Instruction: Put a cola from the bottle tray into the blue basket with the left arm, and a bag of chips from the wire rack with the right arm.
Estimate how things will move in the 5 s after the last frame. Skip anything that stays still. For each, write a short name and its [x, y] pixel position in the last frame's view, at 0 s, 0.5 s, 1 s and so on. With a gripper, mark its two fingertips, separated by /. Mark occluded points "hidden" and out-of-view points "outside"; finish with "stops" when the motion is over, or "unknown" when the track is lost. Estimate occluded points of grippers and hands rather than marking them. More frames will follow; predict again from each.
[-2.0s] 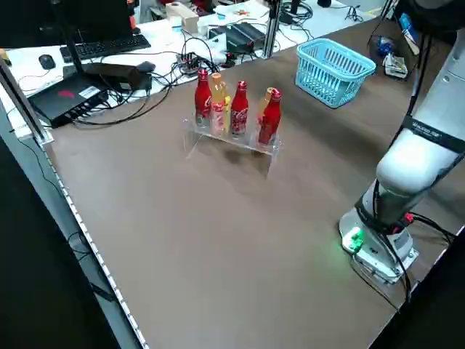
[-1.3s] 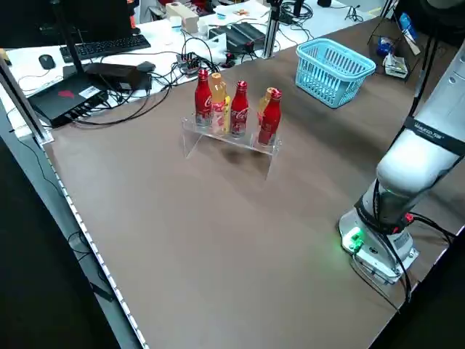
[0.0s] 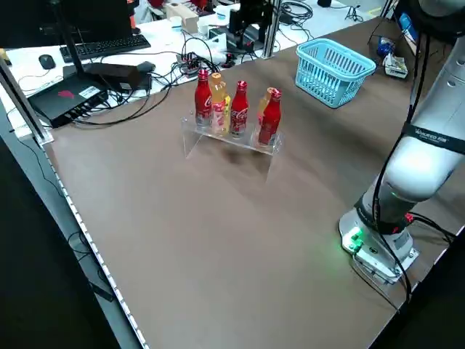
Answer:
red cola bottle: [239, 111] [239, 111] [239, 111] [239, 111] [239, 110] [238, 110] [238, 109] [256, 88] [278, 63] [302, 44] [331, 48]
black two-finger gripper: [237, 46]/[262, 41] [233, 71]/[261, 66] [231, 88]/[259, 83] [233, 91]/[255, 88] [234, 93]/[252, 90] [234, 92]/[249, 90] [235, 91]/[247, 89] [256, 67]/[267, 66] [281, 39]/[291, 38] [306, 18]/[316, 17] [334, 24]/[343, 24]

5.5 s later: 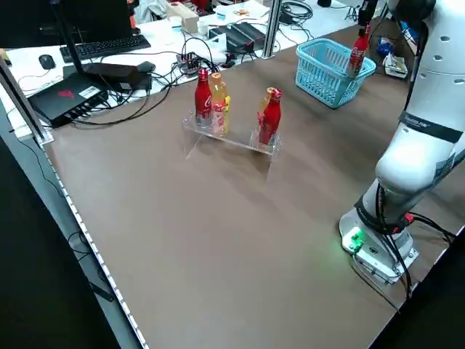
red cola bottle: [358, 52] [355, 56] [352, 60] [350, 64] [349, 70] [347, 76] [345, 79] stops
black two-finger gripper: [361, 30]/[368, 31] [359, 35]/[365, 35] [356, 40]/[362, 40] [353, 46]/[359, 45] [352, 53]/[358, 52] [350, 61]/[356, 59] [348, 63]/[355, 61] outside outside outside outside

